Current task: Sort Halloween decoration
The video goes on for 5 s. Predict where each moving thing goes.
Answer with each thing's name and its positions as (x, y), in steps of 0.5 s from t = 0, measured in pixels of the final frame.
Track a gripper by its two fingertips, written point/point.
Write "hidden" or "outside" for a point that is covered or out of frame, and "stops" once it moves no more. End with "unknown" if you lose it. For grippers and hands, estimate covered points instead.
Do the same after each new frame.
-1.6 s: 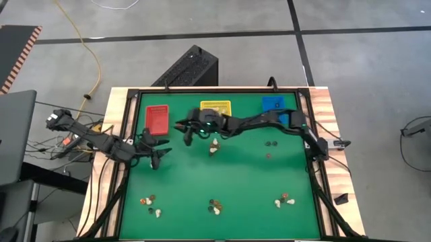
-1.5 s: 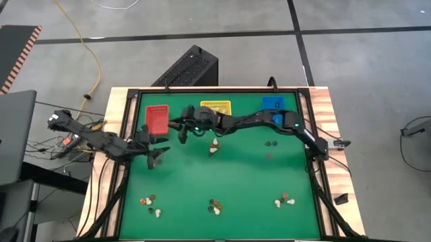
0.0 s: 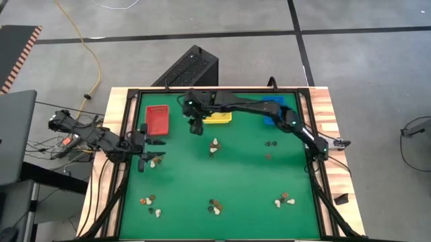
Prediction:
robot's left gripper: (167, 146)/(166, 154) (159, 152)/(162, 158) (158, 153)/(162, 159) (158, 152)/(163, 158) (160, 154)/(164, 159) (161, 154)/(164, 158) (162, 155)/(164, 158) (163, 155)/(165, 158) (165, 127)/(168, 130) (155, 121)/(158, 124) (175, 129)/(178, 135)
robot's right gripper: (190, 122)/(191, 114) (219, 135)/(220, 126) (238, 151)/(239, 143) (247, 151)/(247, 143) stops

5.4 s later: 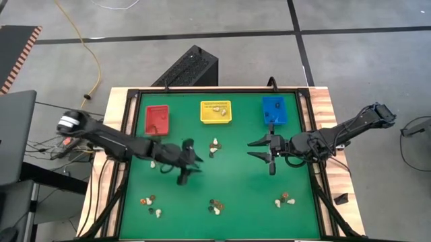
small black decoration: (212, 202) (212, 202) (212, 202) (212, 202) (212, 201) (212, 201) (213, 200) (213, 199) (214, 198) (215, 179) (243, 134)
robot's left gripper: (205, 162)/(203, 171) (211, 196)/(205, 204) (215, 199)/(210, 207) (216, 198)/(212, 206) (215, 196)/(212, 204) (216, 193)/(213, 201) (215, 195)/(212, 202) (217, 196)/(214, 204) (213, 196)/(212, 199) (219, 179)/(218, 182) (252, 126)/(253, 130)

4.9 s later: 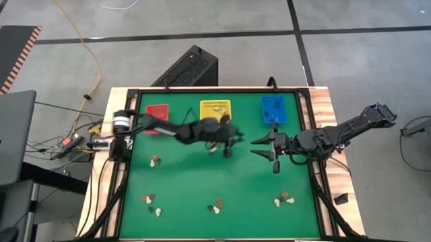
small black decoration: (240, 137) (258, 121) (270, 114) (272, 118) (273, 120) (273, 120) (273, 120) (273, 120) (273, 120) (273, 120) hidden
robot's left gripper: (244, 135)/(245, 139) (272, 112)/(273, 115) (273, 109)/(275, 113) (253, 98)/(254, 105) (206, 85)/(208, 91) (177, 106)/(179, 110) (177, 134)/(179, 138) stops
robot's right gripper: (251, 150)/(251, 143) (256, 153)/(255, 144) (256, 152)/(255, 144) (255, 151)/(255, 143) (251, 164)/(251, 157) (263, 148)/(268, 145) (270, 142)/(276, 140) (271, 141)/(279, 140) (272, 143)/(277, 143) (274, 130)/(278, 129) (275, 115)/(280, 114)

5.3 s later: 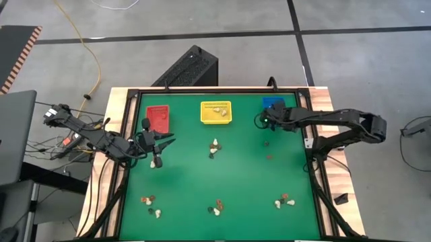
small white ghost: (213, 150) (213, 150) (213, 150) (213, 150) hidden hidden (216, 112) (215, 113) stops
small orange pumpkin: (211, 145) (211, 145) (211, 145) (211, 145) (189, 141) (185, 141) (181, 140) (180, 140) (180, 140) hidden hidden
small orange pumpkin: (219, 146) (219, 146) (219, 146) hidden hidden hidden (235, 149) hidden hidden (235, 149) (235, 149)
robot's left gripper: (175, 135)/(176, 139) (176, 139)/(177, 143) (176, 140)/(177, 144) (176, 140)/(176, 144) (171, 143)/(171, 147) (164, 137)/(165, 141) (164, 137)/(165, 141) (166, 139)/(166, 143) (178, 136)/(180, 139) (183, 134)/(186, 142) (182, 135)/(185, 143)
robot's right gripper: (274, 115)/(282, 113) (239, 139)/(245, 134) (214, 154)/(217, 146) (212, 153)/(214, 145) (212, 156)/(213, 147) (212, 152)/(213, 149) (216, 115)/(218, 111) (217, 114)/(222, 107) (221, 136)/(225, 127) (227, 139)/(230, 130) (227, 139)/(230, 130)

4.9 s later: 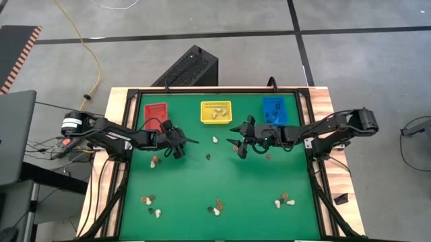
robot's left gripper: (182, 134)/(185, 142) (179, 138)/(182, 144) (182, 140)/(182, 142) (184, 135)/(184, 135) (183, 150)/(183, 151) (184, 149)/(184, 155) (185, 148)/(185, 155) (187, 147)/(187, 154) (187, 148)/(187, 154) (186, 151)/(186, 154) (190, 148)/(190, 150)

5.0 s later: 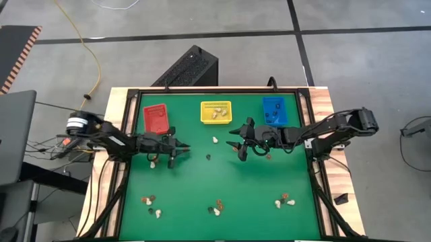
small orange pumpkin: (185, 148) (170, 124) (160, 122) hidden (150, 125) stops
small orange pumpkin: (218, 201) (218, 201) (218, 201) (218, 201) (218, 201) (218, 201) (218, 197) (218, 193) stops
robot's left gripper: (190, 148)/(190, 150) (173, 120)/(175, 122) (159, 115)/(161, 117) (156, 114)/(162, 118) (180, 129)/(182, 136) (182, 136)/(183, 144) stops
robot's right gripper: (226, 142)/(229, 132) (226, 142)/(229, 133) (226, 143)/(229, 134) (226, 143)/(229, 134) (225, 177)/(224, 165) (213, 207)/(211, 195) (217, 203)/(215, 192) (216, 193)/(216, 183) (215, 198)/(214, 187) (215, 195)/(214, 184) (216, 190)/(216, 187)

